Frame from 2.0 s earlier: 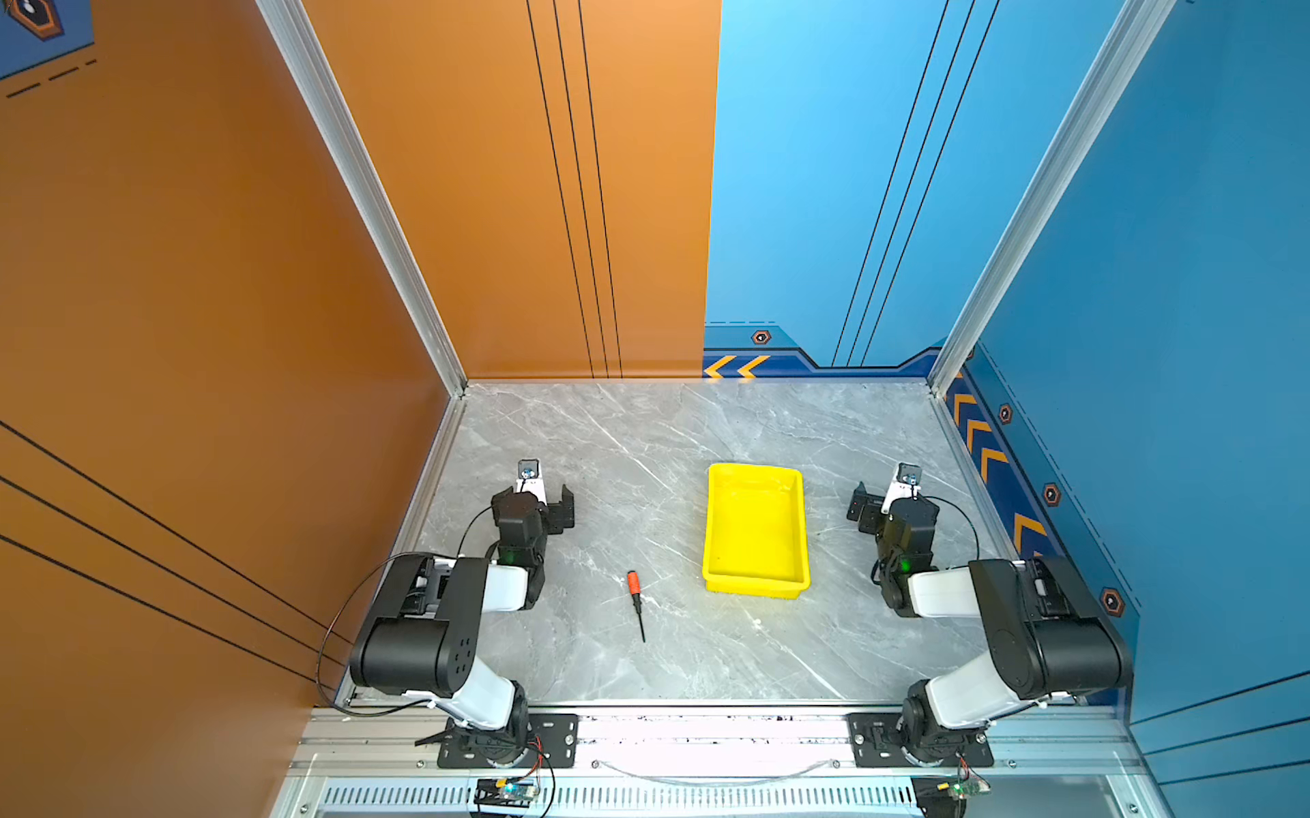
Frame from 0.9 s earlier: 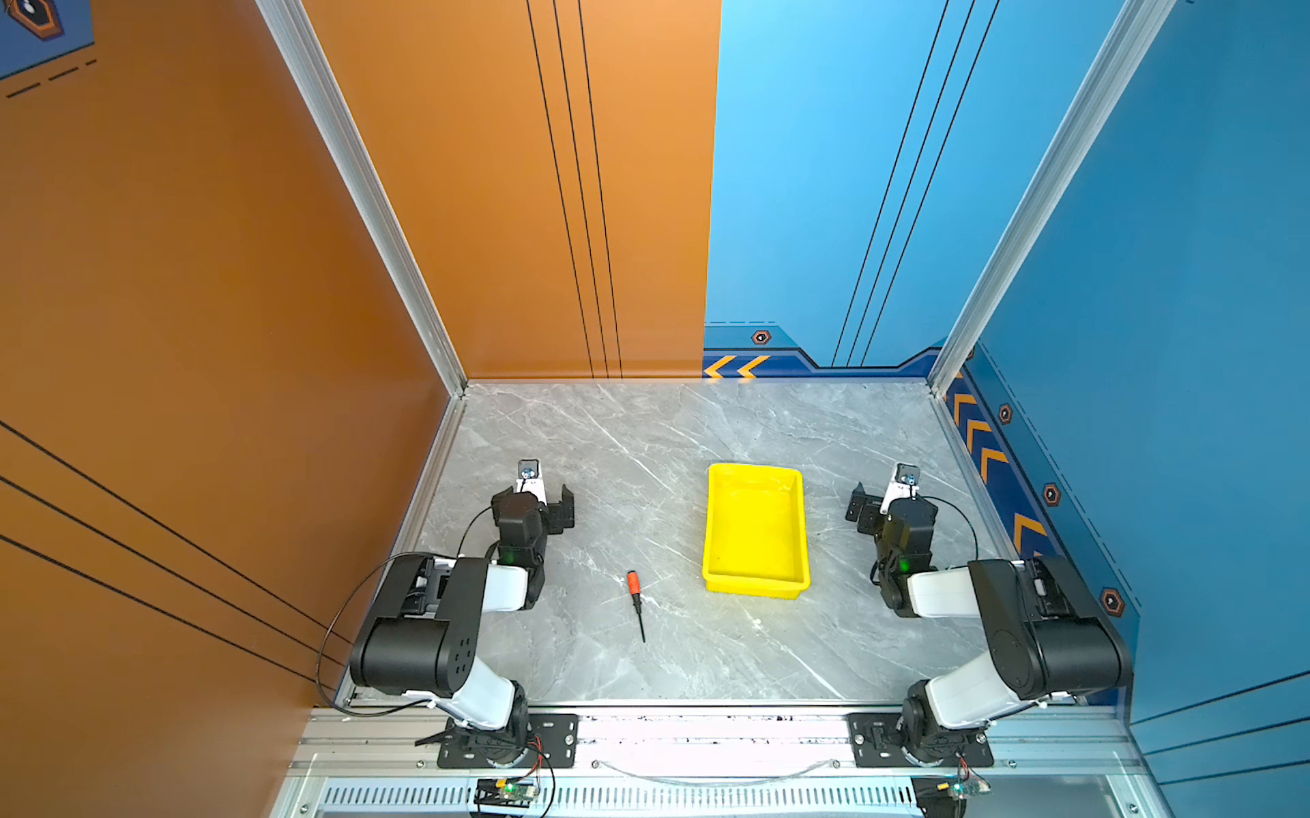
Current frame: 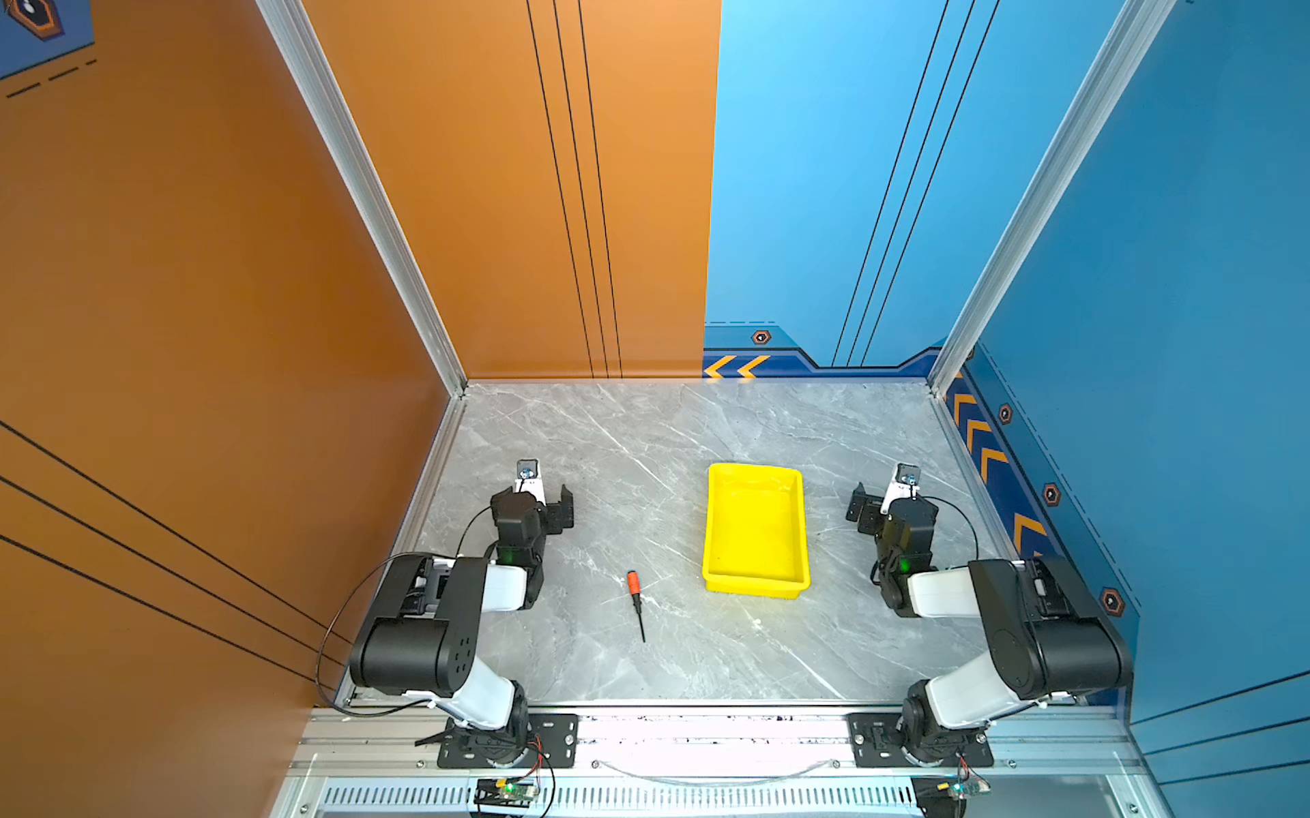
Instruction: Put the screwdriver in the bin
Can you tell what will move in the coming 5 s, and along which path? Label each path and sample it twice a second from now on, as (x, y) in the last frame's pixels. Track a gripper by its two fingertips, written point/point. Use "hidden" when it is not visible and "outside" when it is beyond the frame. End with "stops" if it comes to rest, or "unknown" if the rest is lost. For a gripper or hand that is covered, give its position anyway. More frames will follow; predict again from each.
orange-handled screwdriver: (637, 603) (637, 603) (637, 603) (637, 603) (637, 603) (637, 603) (637, 603) (637, 603) (635, 605) (633, 590) (667, 533)
robot's left gripper: (514, 490)/(563, 488) (512, 490)/(562, 488) (497, 488)/(548, 482) (505, 487)/(556, 473) (564, 538)/(616, 525) (573, 566)/(626, 549) (589, 584)/(632, 573) (612, 589)/(644, 582) (628, 584)/(638, 582) (626, 574)/(636, 573) (661, 508)/(671, 507)
robot's right gripper: (862, 485)/(914, 496) (862, 485)/(915, 496) (865, 471)/(922, 482) (864, 470)/(923, 486) (782, 499)/(836, 494) (765, 525)/(814, 508) (746, 571)/(788, 538) (742, 573)/(784, 537) (739, 569)/(781, 534) (753, 555)/(799, 523) (782, 535)/(831, 512)

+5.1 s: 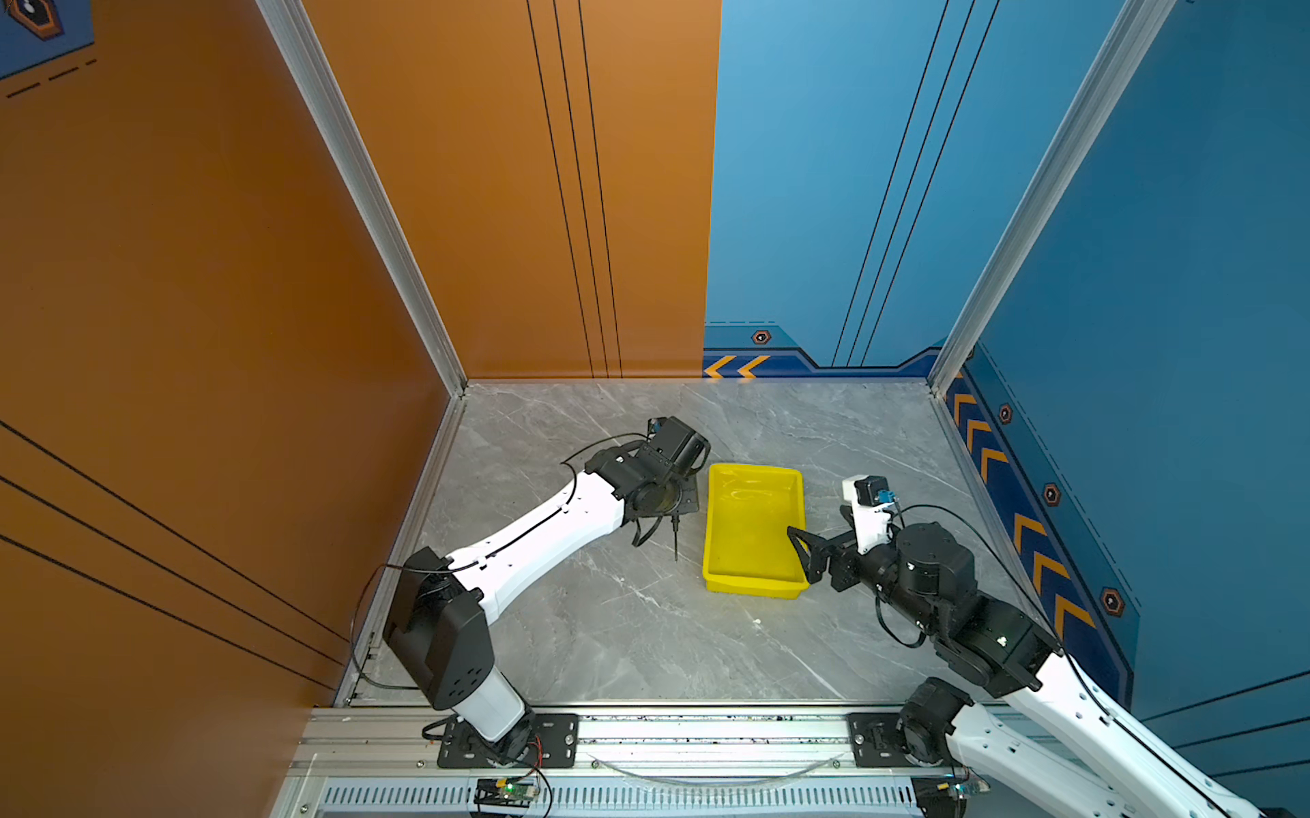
orange-handled screwdriver: (675, 519) (733, 493) (756, 528) (753, 540) stops
robot's left gripper: (672, 497)/(682, 496) (731, 473)/(741, 473) (757, 505)/(766, 506) (753, 520)/(761, 520) (752, 519)/(761, 520) (739, 512)/(762, 514) (741, 470)/(777, 473) (694, 485)/(745, 498) (633, 489)/(685, 502) (537, 506)/(591, 509) (493, 543)/(549, 540)
robot's right gripper: (790, 530)/(840, 510) (827, 522)/(881, 514) (842, 525)/(896, 522) (843, 528)/(897, 525) (844, 528)/(898, 525) (847, 528)/(900, 525) (846, 528)/(899, 525) (850, 519)/(906, 526) (868, 509)/(928, 520) (880, 498)/(940, 512) (888, 526)/(946, 541)

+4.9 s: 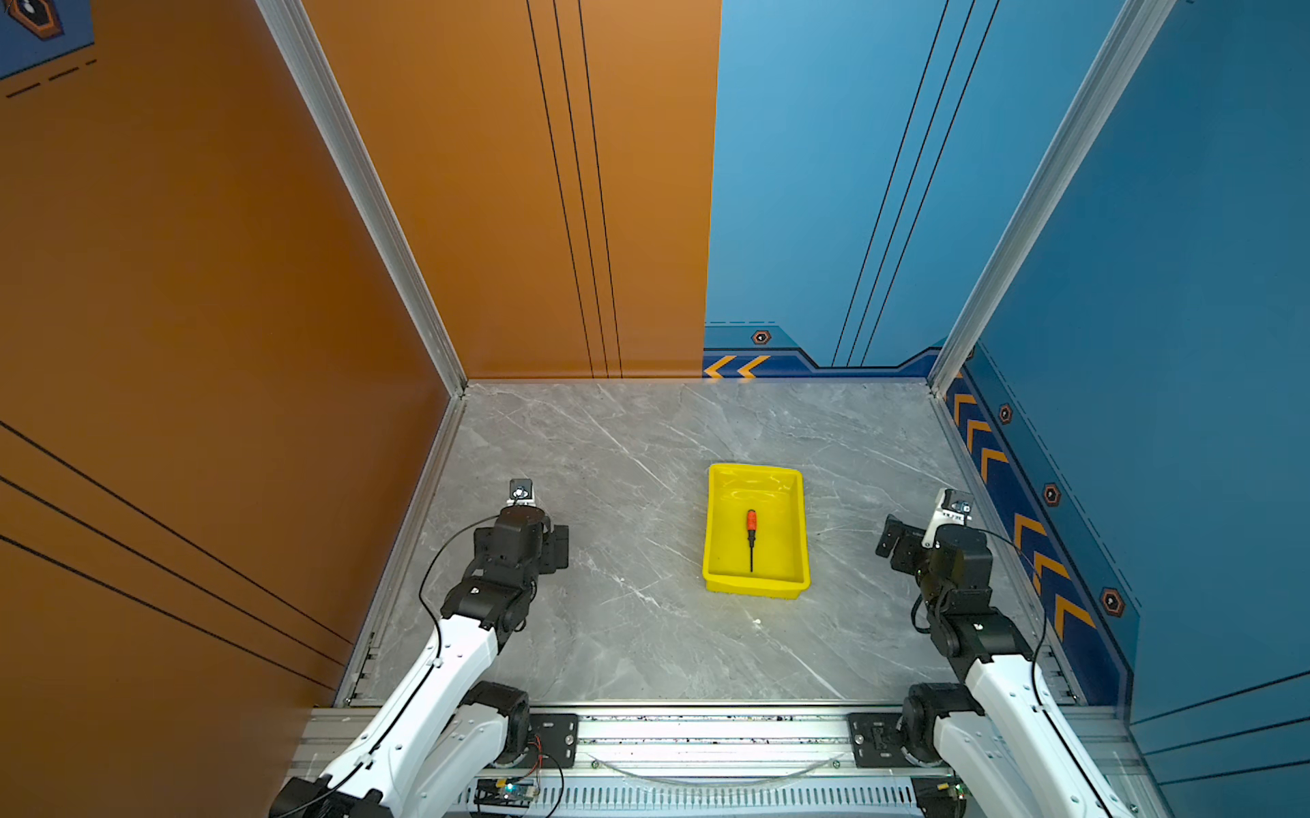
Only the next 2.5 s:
robot's left gripper: (499, 532)/(555, 530) (485, 555)/(540, 548) (489, 531)/(542, 523) (508, 497)/(558, 493) stops
robot's right gripper: (889, 518)/(947, 534) (880, 537)/(937, 550) (867, 505)/(920, 516) (858, 483)/(909, 493) stops

